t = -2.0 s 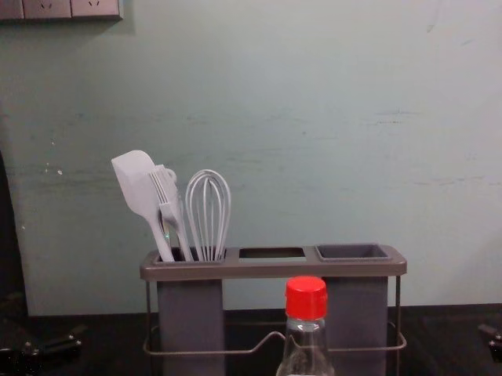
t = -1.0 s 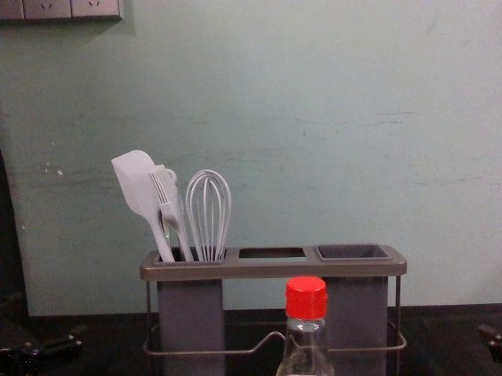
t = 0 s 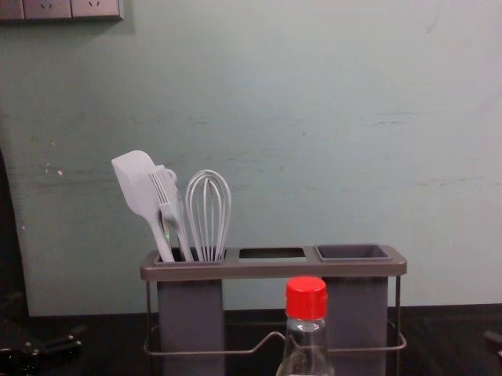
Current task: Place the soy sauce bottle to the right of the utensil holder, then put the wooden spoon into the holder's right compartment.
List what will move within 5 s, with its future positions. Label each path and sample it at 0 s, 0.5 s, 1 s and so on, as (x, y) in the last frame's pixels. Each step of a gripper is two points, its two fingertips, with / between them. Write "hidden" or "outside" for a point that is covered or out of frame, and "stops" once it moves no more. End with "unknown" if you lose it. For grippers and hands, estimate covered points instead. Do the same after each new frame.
soy sauce bottle with red cap: (306, 345) (306, 345) (306, 345) (306, 345) (306, 345) (306, 345) (306, 345) (312, 340) (344, 323) (440, 322) (490, 319)
robot's right gripper: (493, 342)/outside (487, 361)/outside (424, 354)/(480, 294) (329, 325)/(388, 281) (283, 312)/(341, 277) (267, 311)/(326, 276) (267, 307)/(314, 280) (281, 296)/(303, 283) (309, 254)/(332, 243) (436, 249)/(457, 239) outside

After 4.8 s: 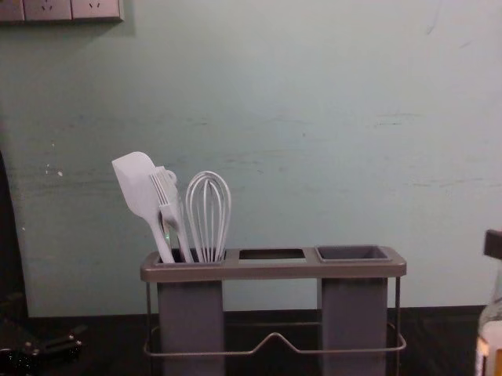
soy sauce bottle with red cap: (497, 321) (479, 315) (462, 309) (444, 308) (432, 316) stops
robot's right gripper: (492, 244)/outside (494, 234)/outside (451, 232)/(472, 227) (431, 233)/(451, 229) (416, 221)/(465, 211) (435, 178)/(493, 165) (443, 297)/(500, 262) outside/(497, 374) outside/(497, 374) outside outside

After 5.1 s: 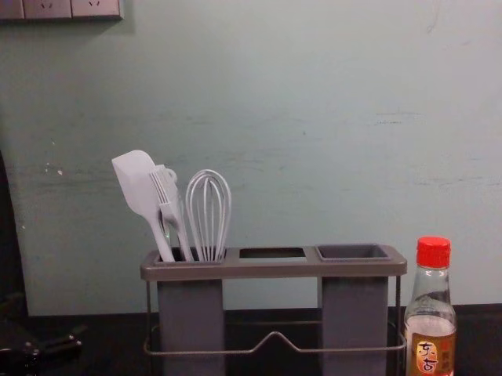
wooden spoon: hidden hidden hidden hidden hidden hidden hidden (463, 348) (463, 334) (463, 322) (458, 306)
robot's right gripper: outside outside outside outside outside outside outside (408, 297)/(460, 266) (403, 296)/(454, 265) (404, 295)/(455, 264) (404, 283)/(456, 253)

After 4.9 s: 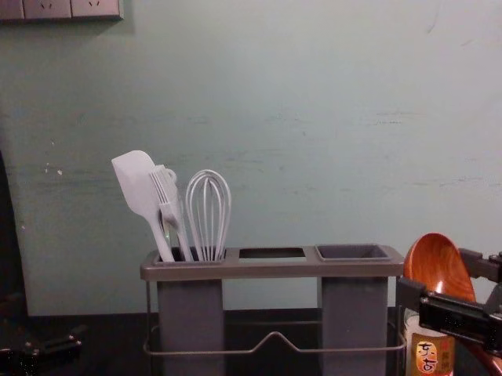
wooden spoon: (464, 321) (436, 244) (371, 169) (330, 125) (317, 138) (324, 169) (334, 202) (344, 234) (347, 240) (336, 262) (336, 265)
robot's right gripper: (404, 293)/(456, 262) (362, 181)/(412, 154) (301, 112)/(350, 86) (270, 61)/(321, 38) (262, 84)/(311, 64) (272, 111)/(322, 94) (286, 158)/(336, 140) (293, 181)/(342, 161) (296, 185)/(344, 166) (287, 191)/(344, 166) (289, 175)/(348, 152)

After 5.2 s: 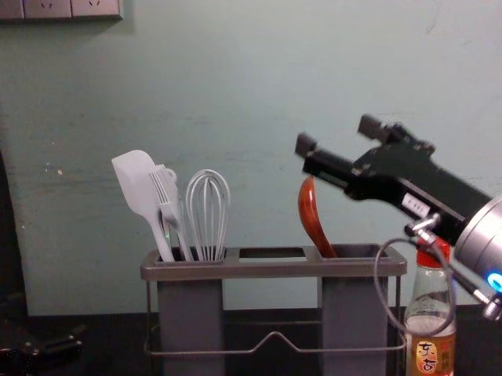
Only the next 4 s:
robot's right gripper: (303, 140)/(364, 120) (378, 104)/(442, 84) (490, 138)/outside outside outside (494, 320)/outside (498, 303)/outside (497, 319)/outside (496, 319)/outside

